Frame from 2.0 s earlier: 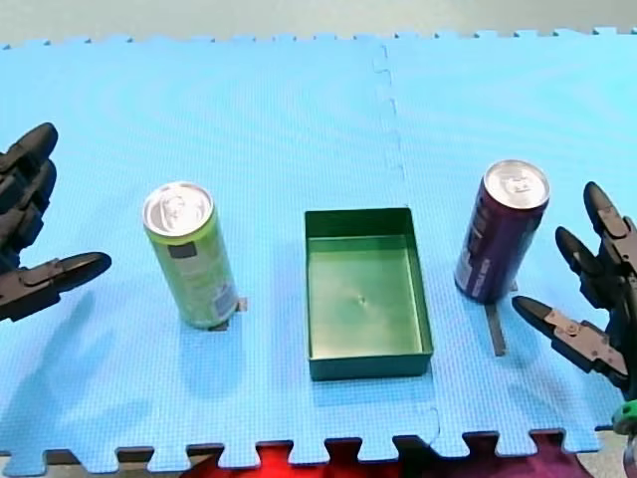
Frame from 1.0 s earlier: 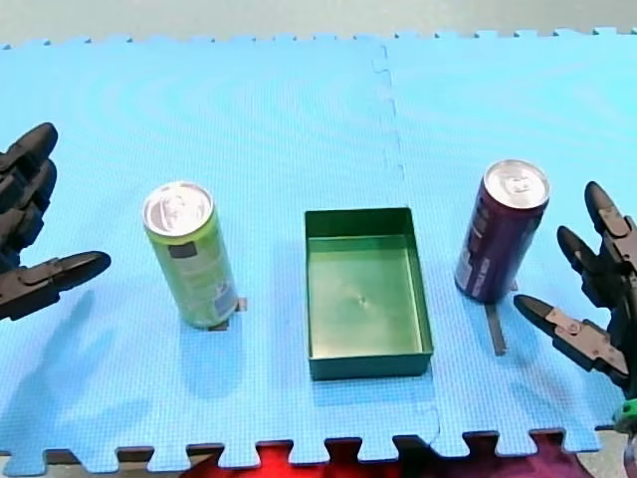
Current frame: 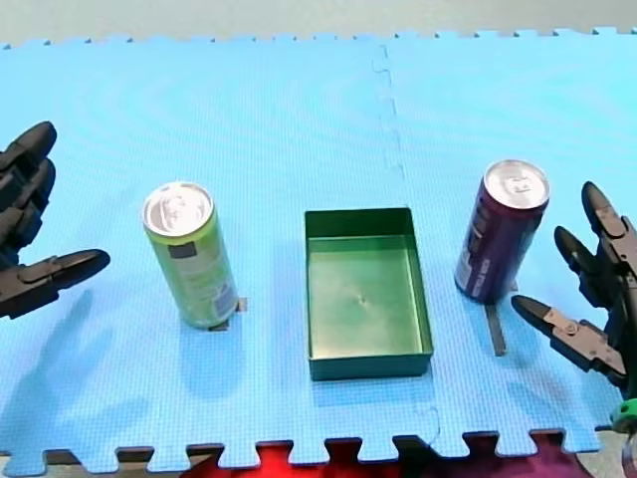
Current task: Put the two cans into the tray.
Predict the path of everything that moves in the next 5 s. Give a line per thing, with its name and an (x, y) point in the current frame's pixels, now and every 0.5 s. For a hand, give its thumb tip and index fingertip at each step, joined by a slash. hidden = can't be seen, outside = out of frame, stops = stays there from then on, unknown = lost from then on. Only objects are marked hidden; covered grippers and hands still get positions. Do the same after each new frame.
right robot hand: (515, 299)/(587, 185) (515, 299)/(587, 184) (514, 298)/(587, 184) (513, 298)/(585, 183) (512, 297)/(584, 185) (512, 297)/(582, 186) (512, 298)/(583, 188) (513, 295)/(583, 186) (510, 288)/(578, 182) (508, 285)/(576, 179) (505, 280)/(571, 175)

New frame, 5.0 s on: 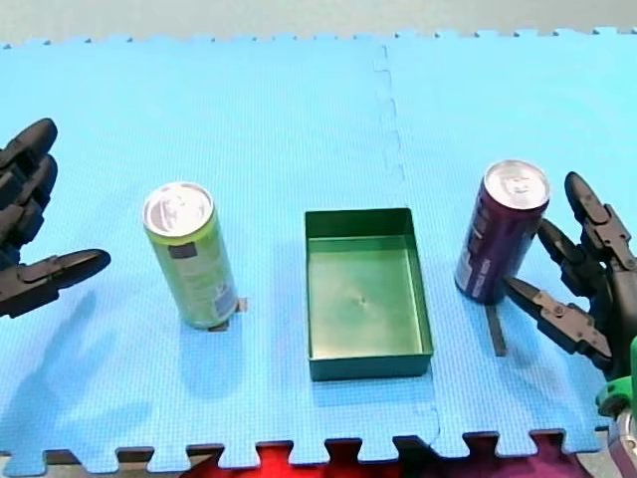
purple drink can: (501, 232) (501, 232) (501, 232) (501, 232) (497, 231) (493, 228) (497, 228) (500, 228) (500, 227) (495, 226) (488, 223)
right robot hand: (506, 281)/(571, 175) (494, 272)/(559, 165) (489, 266)/(555, 158) (485, 264)/(548, 155) (479, 262)/(542, 153) (471, 256)/(536, 148) (476, 251)/(543, 145) (485, 243)/(550, 138) (479, 237)/(541, 132) (469, 235)/(530, 126) (461, 232)/(522, 123)

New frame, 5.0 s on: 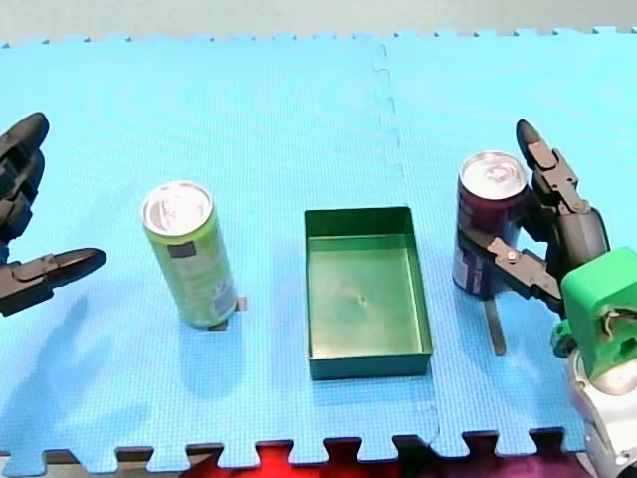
purple drink can: (488, 223) (491, 225) (494, 227) (498, 229) (501, 226) (503, 223) (505, 222) (509, 219) (505, 199) (495, 181) (486, 174)
right robot hand: (461, 232)/(522, 123) (463, 236)/(524, 127) (466, 247)/(528, 146) (471, 254)/(535, 154) (474, 255)/(526, 159) (477, 256)/(516, 162) (480, 254)/(521, 162) (483, 253)/(527, 162) (476, 225)/(533, 142) (464, 200)/(529, 117) (454, 192)/(524, 111)

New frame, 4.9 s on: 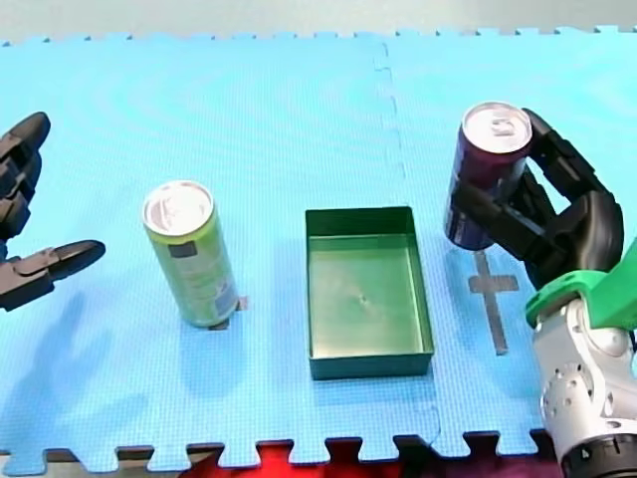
purple drink can: (487, 174) (484, 173) (476, 167) (465, 154) (456, 143) (436, 133) (423, 144) (413, 154) (406, 162) (400, 151) (394, 135)
left robot hand: (102, 247)/(45, 116) (102, 249)/(46, 117) (102, 249)/(46, 117) (102, 248)/(46, 118) (102, 248)/(47, 119) (103, 247)/(48, 119) (106, 245)/(50, 115) (107, 245)/(52, 115) (108, 247)/(53, 118) (110, 248)/(56, 120) (111, 249)/(59, 122)
right robot hand: (455, 192)/(525, 112) (453, 189)/(522, 111) (447, 187)/(509, 102) (437, 179)/(497, 87) (429, 168)/(489, 74) (408, 161)/(465, 62) (398, 170)/(451, 73) (390, 181)/(438, 84) (384, 187)/(429, 93) (379, 175)/(423, 81) (373, 159)/(417, 64)

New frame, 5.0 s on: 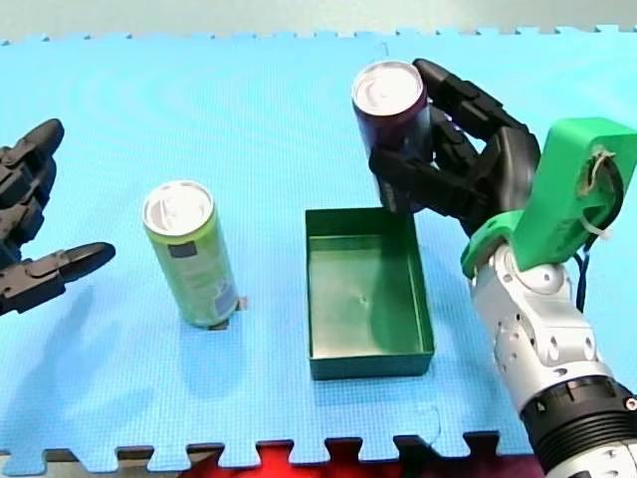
purple drink can: (393, 134) (377, 134) (351, 158) (349, 170) (369, 182) (380, 190) (387, 192) (391, 190) (379, 207) stops
right robot hand: (372, 158)/(417, 63) (357, 162)/(396, 60) (332, 191)/(361, 84) (331, 204)/(361, 98) (354, 200)/(400, 108) (367, 205)/(413, 117) (373, 204)/(418, 118) (377, 202)/(420, 116) (385, 193)/(412, 116) (386, 200)/(411, 128) (387, 203)/(414, 133)

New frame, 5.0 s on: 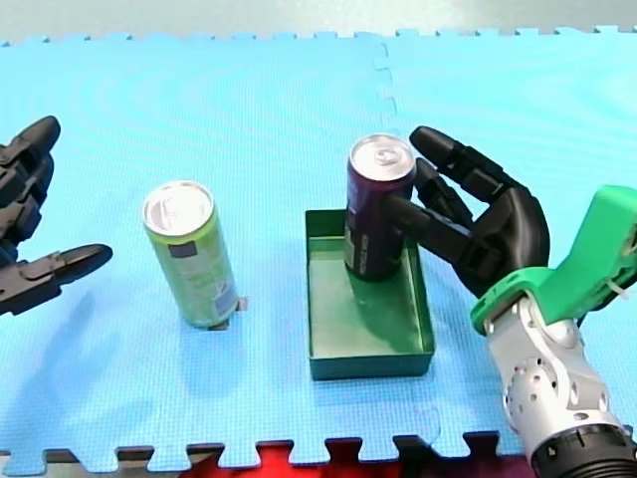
left robot hand: (108, 251)/(55, 119) (105, 249)/(51, 119) (103, 247)/(50, 118) (102, 250)/(48, 122) (106, 250)/(51, 124) (122, 250)/(68, 122) (144, 258)/(94, 136) (141, 270)/(99, 148) (127, 287)/(99, 161) (136, 301)/(107, 170) (153, 306)/(124, 172)
right robot hand: (387, 203)/(414, 133) (416, 185)/(454, 114) (449, 185)/(492, 117) (485, 195)/(532, 129) (536, 211)/(592, 130) (555, 222)/(607, 133) (553, 220)/(609, 131) (555, 222)/(612, 132) (558, 220)/(616, 131) (560, 226)/(616, 136) (560, 229)/(616, 140)

